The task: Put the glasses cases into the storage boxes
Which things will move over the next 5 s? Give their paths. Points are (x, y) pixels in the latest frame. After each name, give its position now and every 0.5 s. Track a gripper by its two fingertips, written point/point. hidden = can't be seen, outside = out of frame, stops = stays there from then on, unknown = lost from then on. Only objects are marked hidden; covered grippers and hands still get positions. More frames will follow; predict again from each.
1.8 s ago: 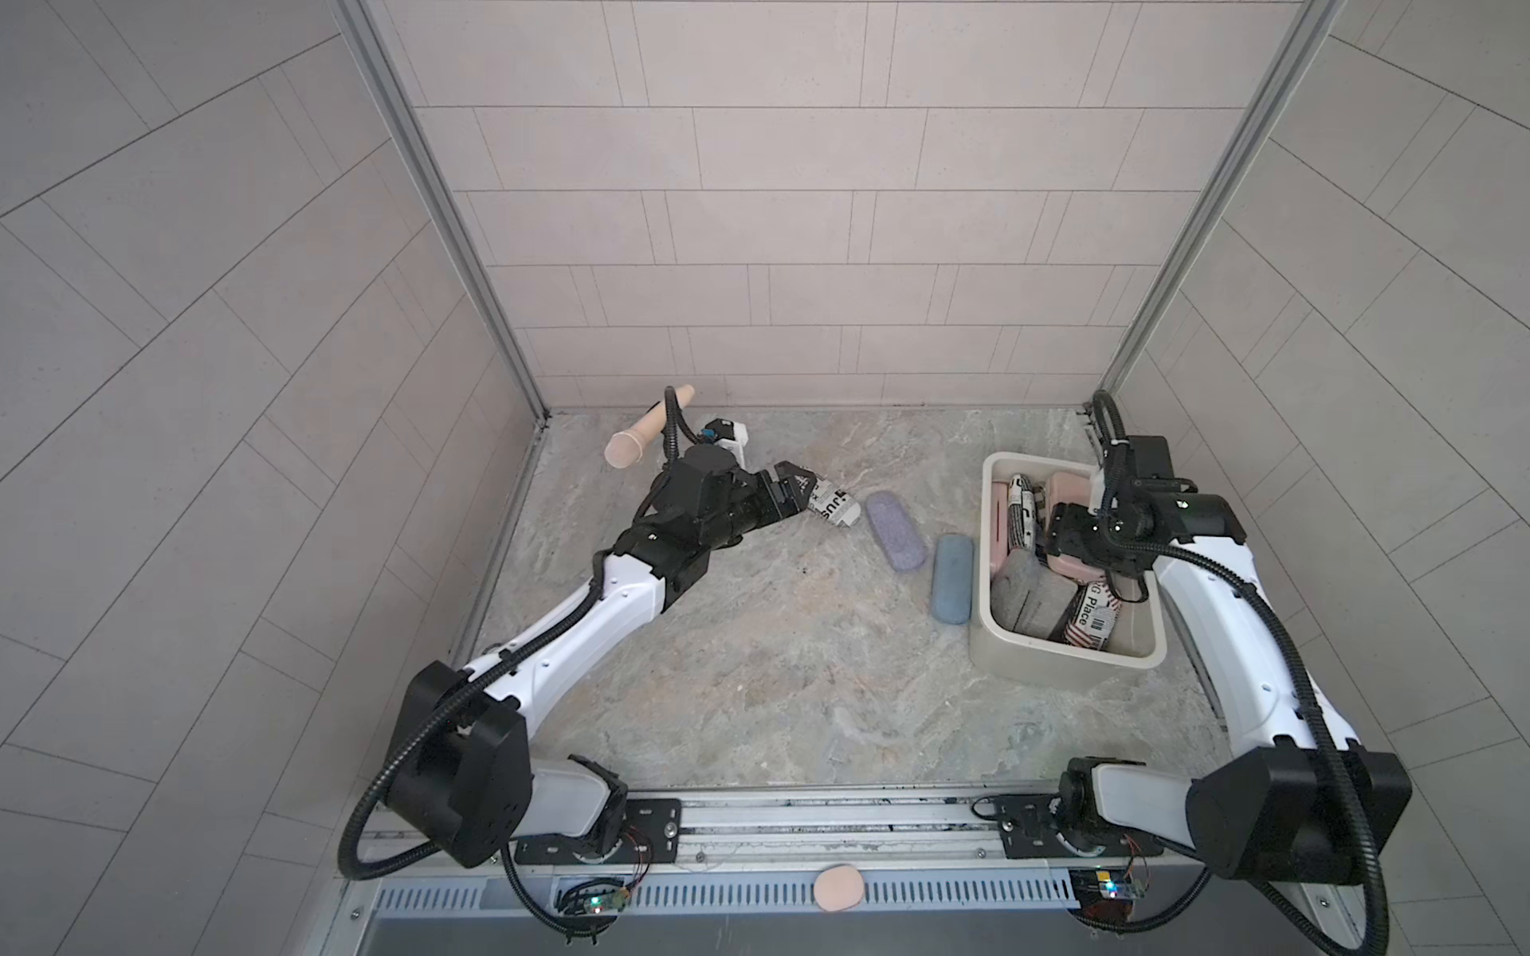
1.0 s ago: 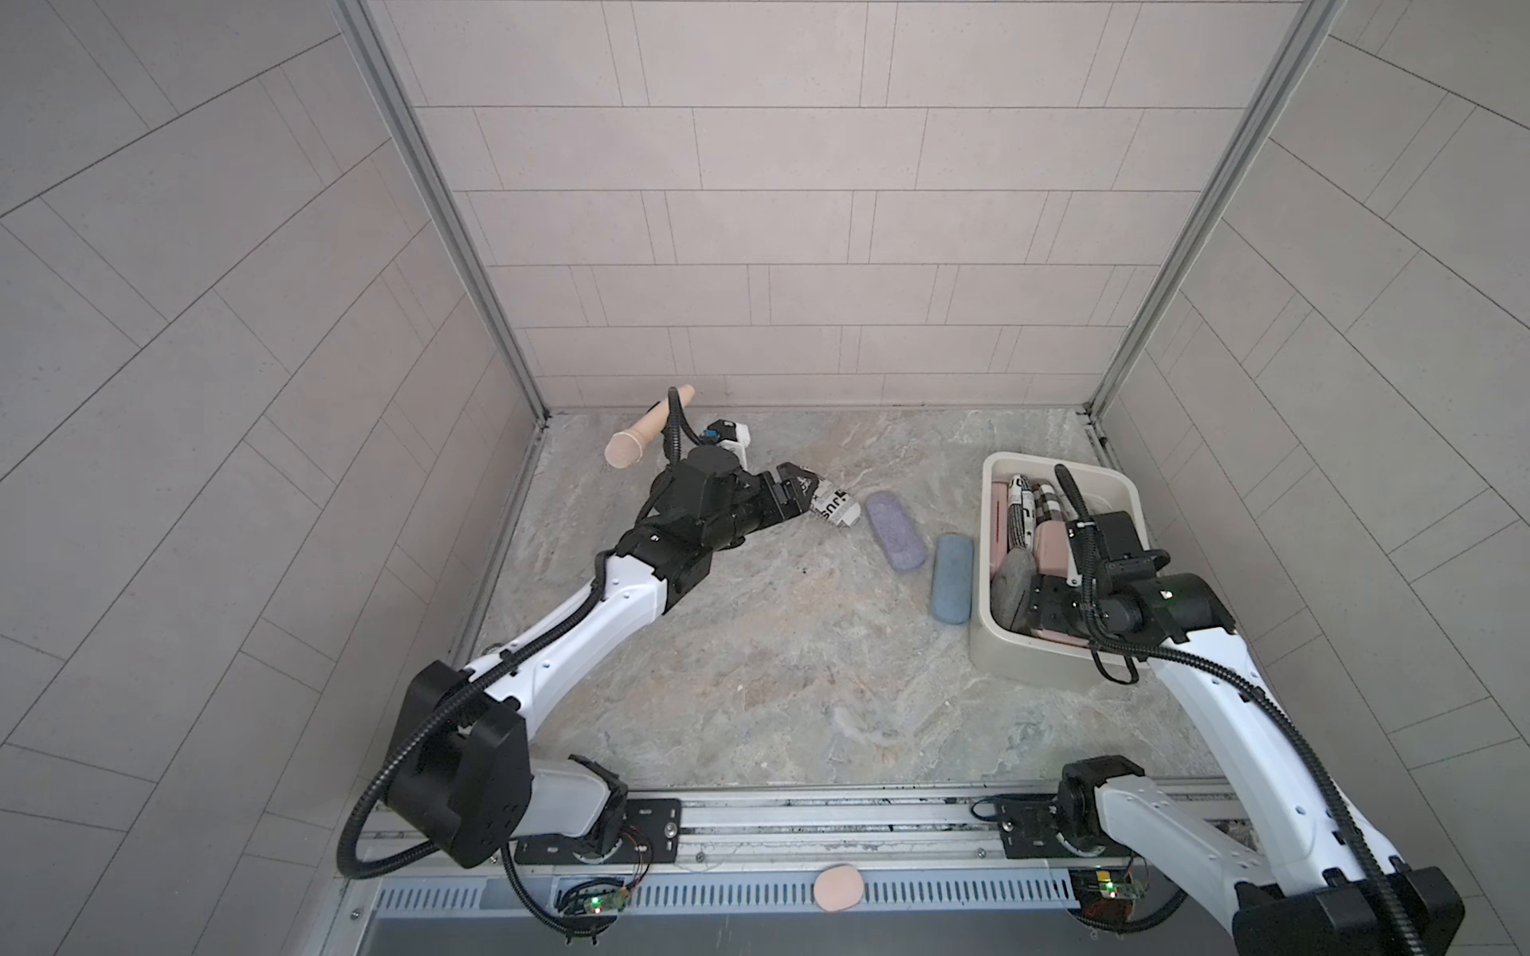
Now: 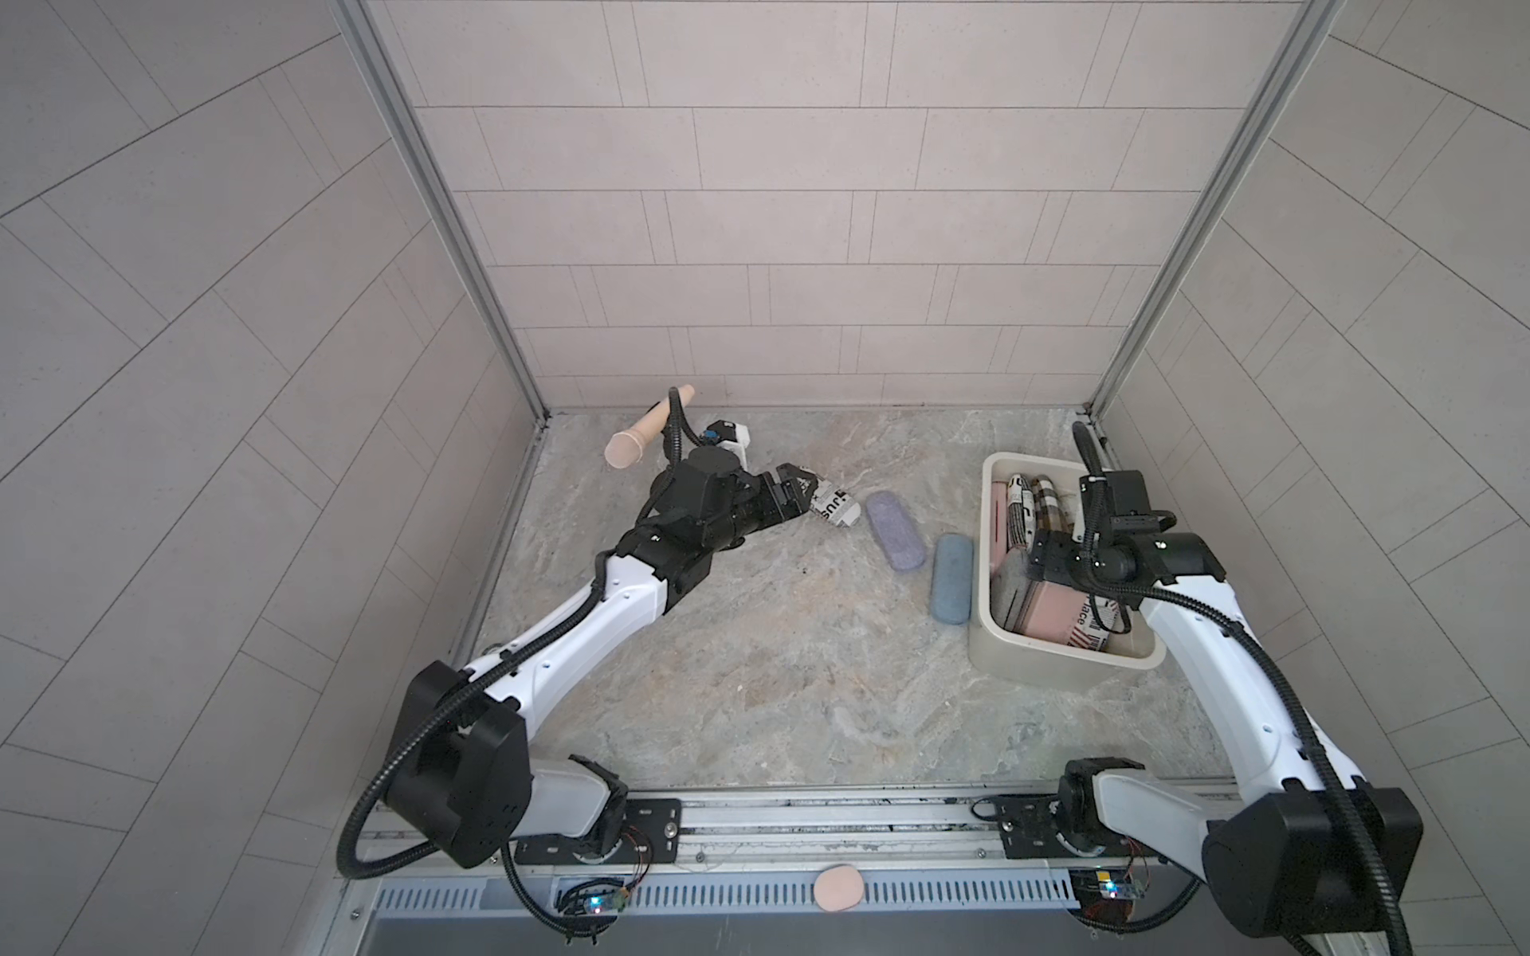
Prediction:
white storage box: (1066, 569) (1058, 567) (1057, 566) (1100, 560) stops
pink glasses case: (1054, 605) (1048, 603) (1047, 602) (1117, 592) (1128, 590) (1128, 590) hidden hidden hidden (1128, 590) (1128, 590)
blue glasses case: (952, 578) (945, 574) (944, 574) (944, 574) (944, 574) (944, 574) (944, 574) (944, 574) (948, 573) (967, 523) (1020, 513)
right gripper: (1037, 540)/(1030, 576) (1010, 517)/(1007, 565) (926, 570)/(927, 614) (990, 578)/(988, 621) (965, 562)/(963, 604) (923, 543)/(920, 583) (917, 561)/(952, 578) (916, 574)/(971, 576) (922, 577)/(974, 577) (943, 527)/(988, 530) (993, 510)/(1040, 518)

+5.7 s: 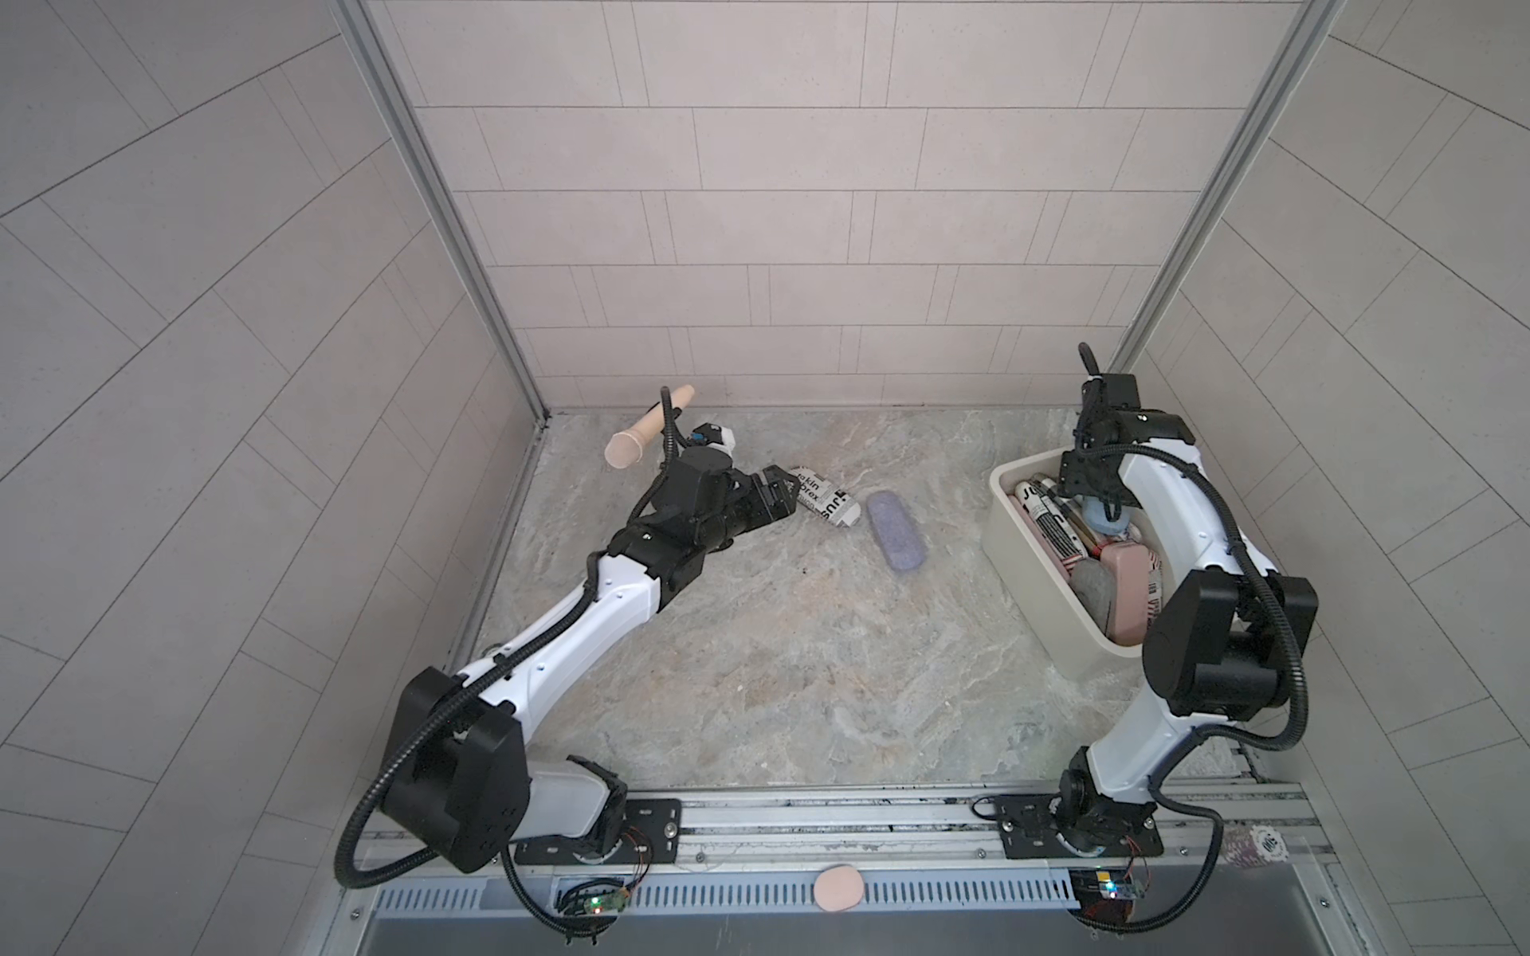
white storage box: (1107, 559) (1107, 559) (1107, 559) (1107, 559) (1089, 567) (1067, 569) (1045, 551) stops
pink glasses case: (1128, 590) (1128, 592) (1128, 594) (1128, 595) (1099, 602) (1066, 600) (1042, 578) stops
blue glasses case: (1097, 500) hidden hidden hidden hidden hidden hidden (1059, 497) stops
left gripper: (772, 466)/(801, 480) (773, 465)/(803, 479) (774, 464)/(805, 478) (774, 464)/(806, 478) (774, 464)/(806, 478) (774, 464)/(806, 478) (793, 471)/(817, 493) (856, 500)/(861, 538) (911, 529)/(892, 556) (923, 542)/(883, 554) (904, 538)/(872, 550)
right gripper: (1066, 485)/(1116, 500) (1060, 495)/(1089, 520) (1053, 506)/(1059, 542) (1035, 528)/(1032, 569) (999, 525)/(997, 563) (964, 516)/(962, 552) (954, 501)/(951, 542) (991, 522)/(986, 568) (1004, 544)/(999, 591) stops

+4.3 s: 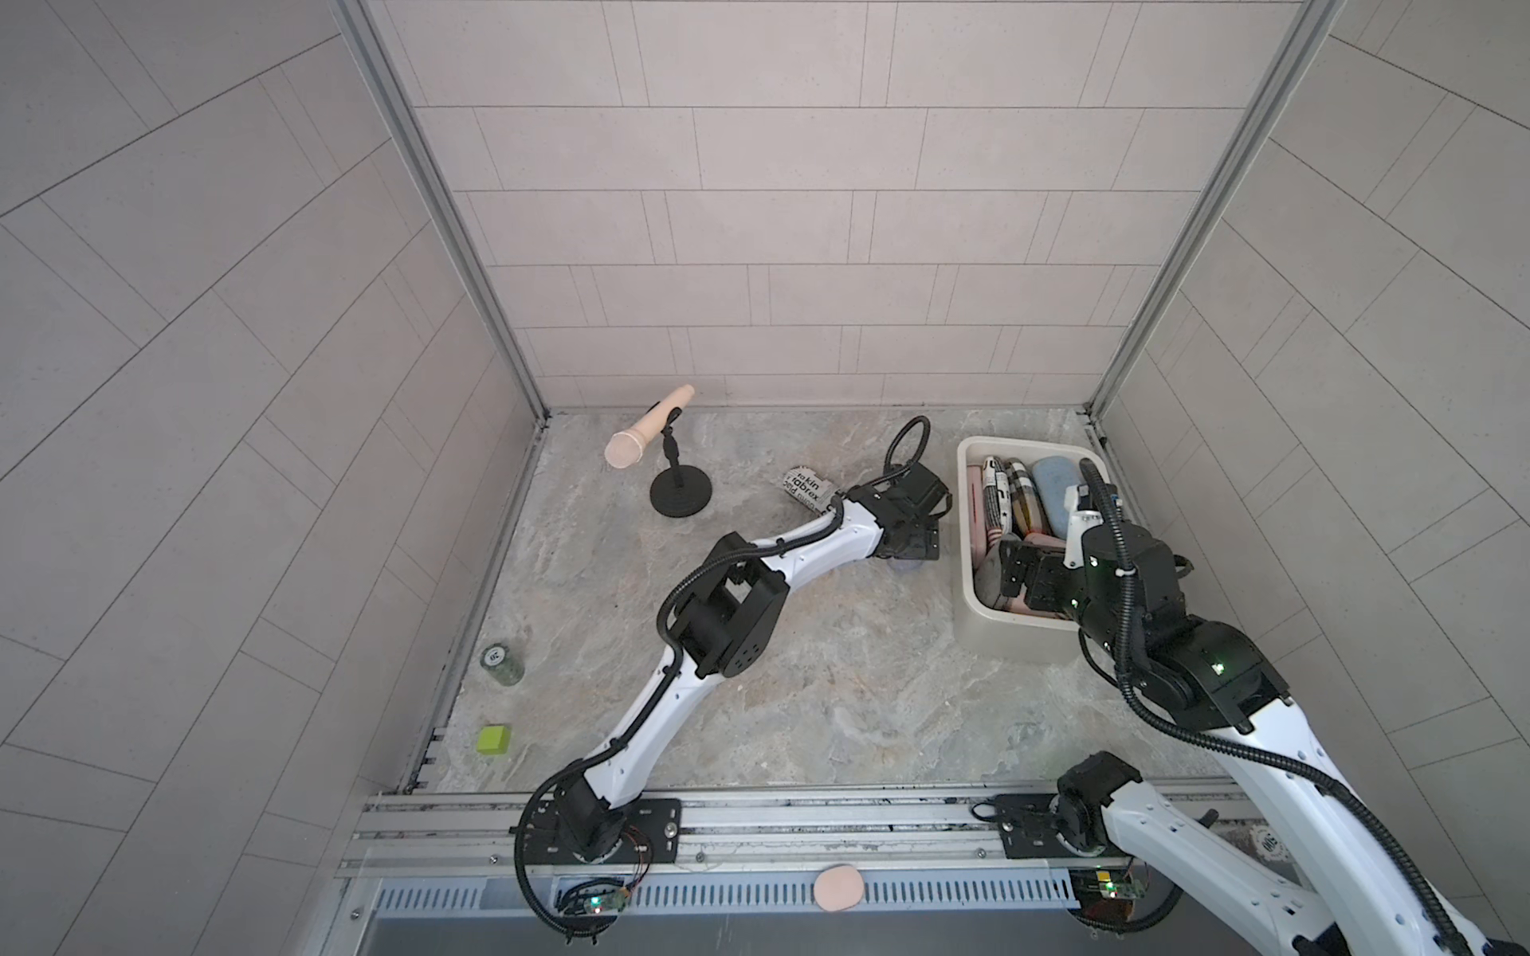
purple glasses case: (896, 531) (887, 525) (880, 511) (877, 504) (873, 497) (870, 490) (878, 491) (903, 478) (1006, 495) (1095, 544) (1090, 571)
left gripper: (930, 540)/(887, 554) (911, 542)/(875, 552) (892, 531)/(865, 545) (879, 528)/(874, 542) (866, 526)/(883, 539) (853, 523)/(892, 535) (852, 522)/(896, 535) (841, 513)/(877, 517) (809, 509)/(835, 499) (796, 516)/(822, 504) (797, 517)/(823, 505)
right gripper: (1002, 545)/(997, 593) (1003, 547)/(998, 595) (1006, 547)/(1002, 595) (963, 526)/(969, 570) (919, 504)/(936, 546) (875, 483)/(904, 521) (873, 485)/(903, 522) (897, 465)/(918, 509) (997, 473)/(1001, 521) (1084, 512)/(1074, 556) (1074, 538)/(1070, 578)

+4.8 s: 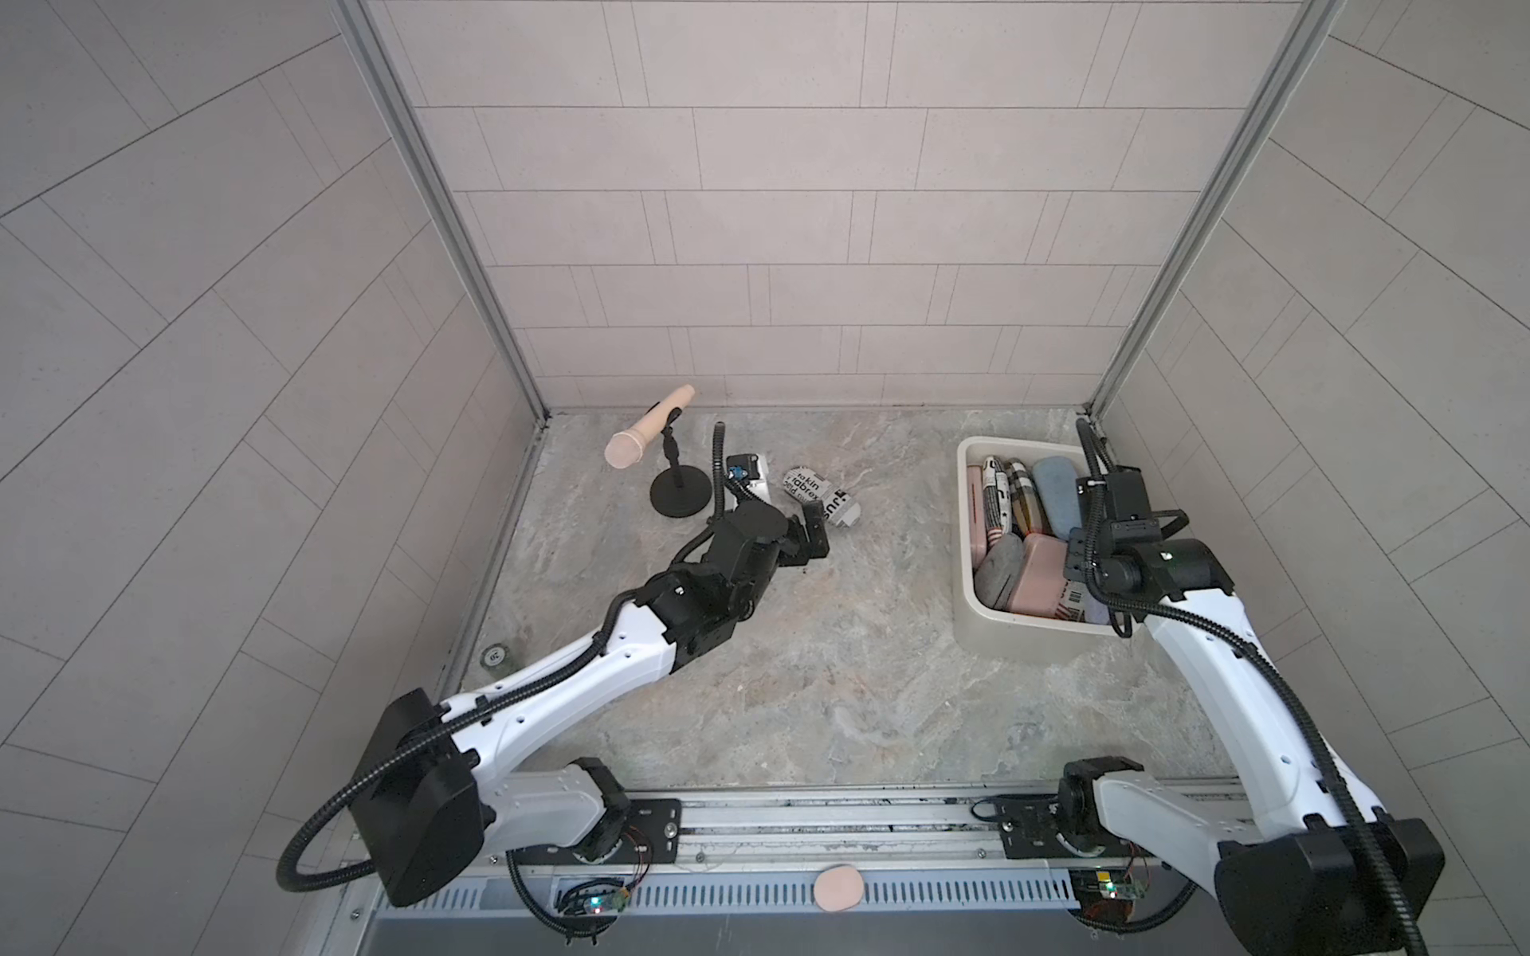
left gripper: (796, 516)/(822, 504) (798, 518)/(824, 506) (827, 507)/(839, 523) (861, 500)/(843, 533) (873, 503)/(831, 524) (865, 499)/(821, 518) (849, 495)/(804, 511) (835, 498)/(793, 510) (826, 502)/(788, 513) (826, 501)/(842, 512) (824, 501)/(861, 508)
right gripper: (1076, 535)/(1071, 576) (1072, 541)/(1067, 581) (1048, 543)/(1042, 586) (1022, 545)/(1015, 592) (1009, 553)/(1003, 600) (1001, 557)/(996, 605) (997, 556)/(993, 603) (994, 552)/(993, 600) (993, 538)/(996, 588) (960, 522)/(975, 569) (884, 487)/(903, 532)

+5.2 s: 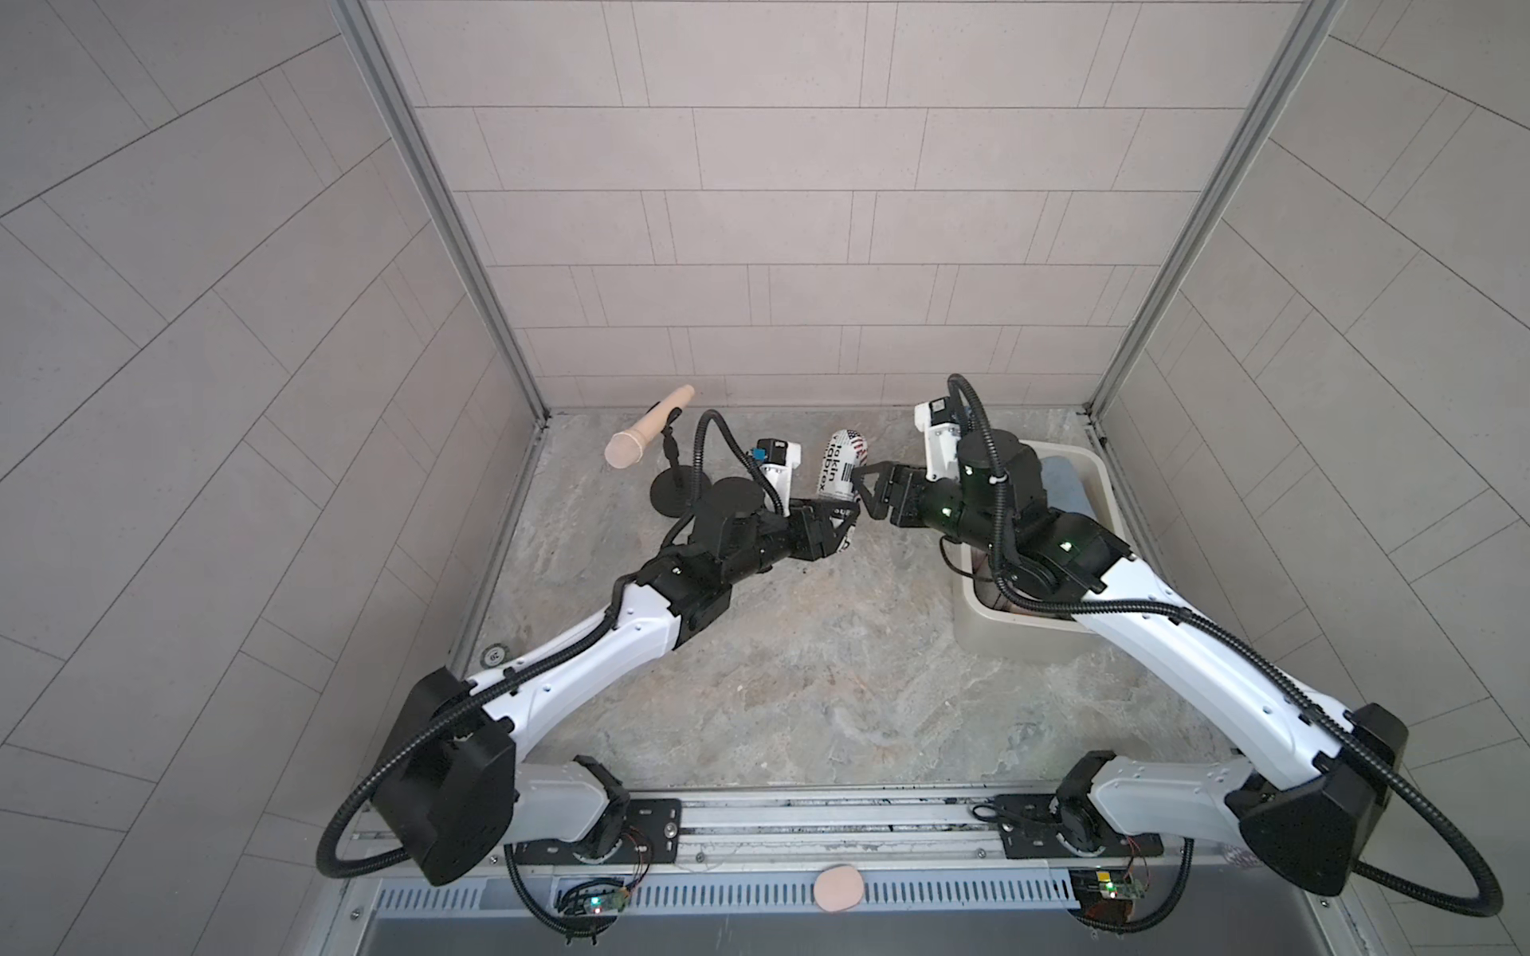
white storage box: (1045, 547) (1045, 547) (1045, 547) (1045, 547) (1045, 547) (1045, 547) (1017, 550) (980, 555) (942, 559) (893, 548) (871, 543)
pink glasses case: (1040, 576) (1040, 576) (1040, 576) (1040, 576) (1040, 576) (1040, 576) (1016, 579) (984, 583) (951, 587) (901, 573) (875, 568)
blue glasses case: (1064, 497) (1064, 497) (1064, 497) (1062, 497) (1060, 497) (1059, 497) (1032, 499) (994, 501) (956, 504) (909, 490) (885, 484)
purple glasses case: hidden hidden (1088, 581) (1088, 581) hidden hidden hidden hidden (1009, 578) (958, 562) (932, 560)
newspaper-print glasses case: (837, 478) (837, 476) (873, 476) (1056, 541) (1081, 570) (1074, 570) (1051, 570) (1021, 572) (991, 573) (938, 559) (911, 556)
left gripper: (822, 502)/(861, 507) (818, 500)/(858, 504) (813, 495)/(868, 502) (795, 489)/(850, 496) (791, 488)/(846, 495) (791, 489)/(844, 497) (786, 490)/(832, 495) (778, 490)/(816, 491) (771, 490)/(801, 488) (760, 483)/(789, 483) (756, 480)/(784, 480)
right gripper: (851, 471)/(870, 516) (830, 461)/(849, 502) (863, 449)/(877, 492) (1048, 503)/(1039, 548) (1068, 525)/(1058, 571) (1031, 532)/(1026, 577) (980, 546)/(976, 591) (920, 565)/(919, 607) (861, 583)/(861, 624) (816, 564)/(814, 605) (869, 513)/(872, 558)

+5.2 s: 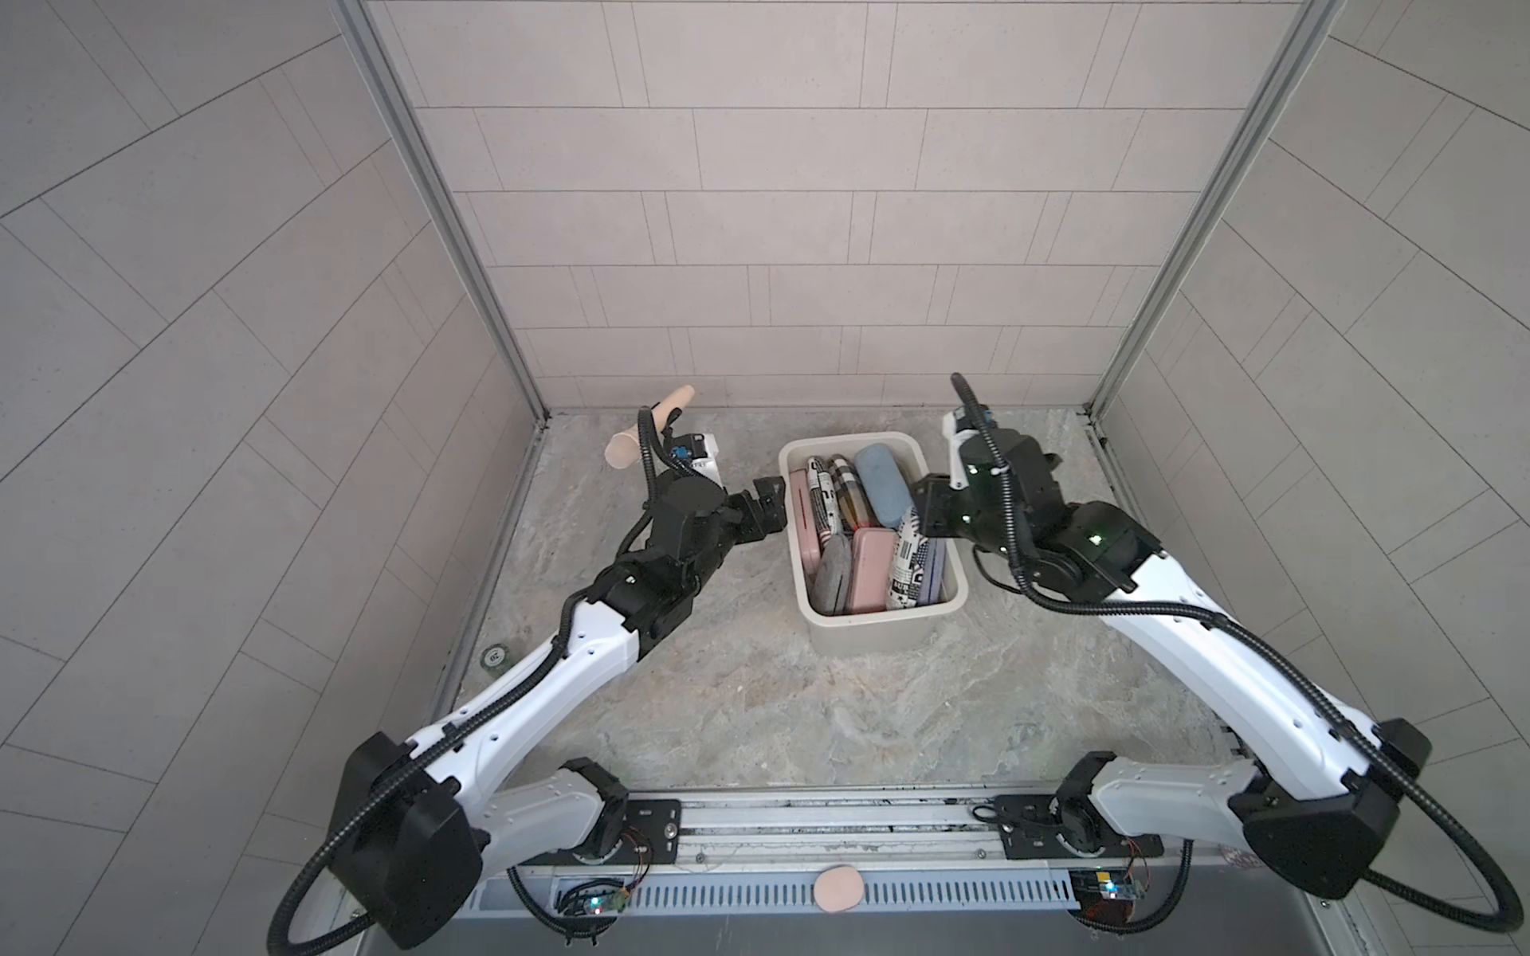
left gripper: (756, 480)/(784, 480) (759, 482)/(788, 484) (763, 484)/(792, 486) (765, 485)/(796, 488) (761, 476)/(791, 477) (691, 507)/(727, 507) (610, 546)/(662, 543) (566, 567)/(651, 551) (572, 551)/(656, 534) stops
right gripper: (916, 485)/(923, 533) (946, 538)/(948, 584) (946, 564)/(945, 607) (928, 569)/(928, 611) (944, 533)/(952, 581) (987, 509)/(987, 559) (1019, 502)/(1011, 552) (1000, 529)/(1001, 574) (994, 553)/(996, 594) stops

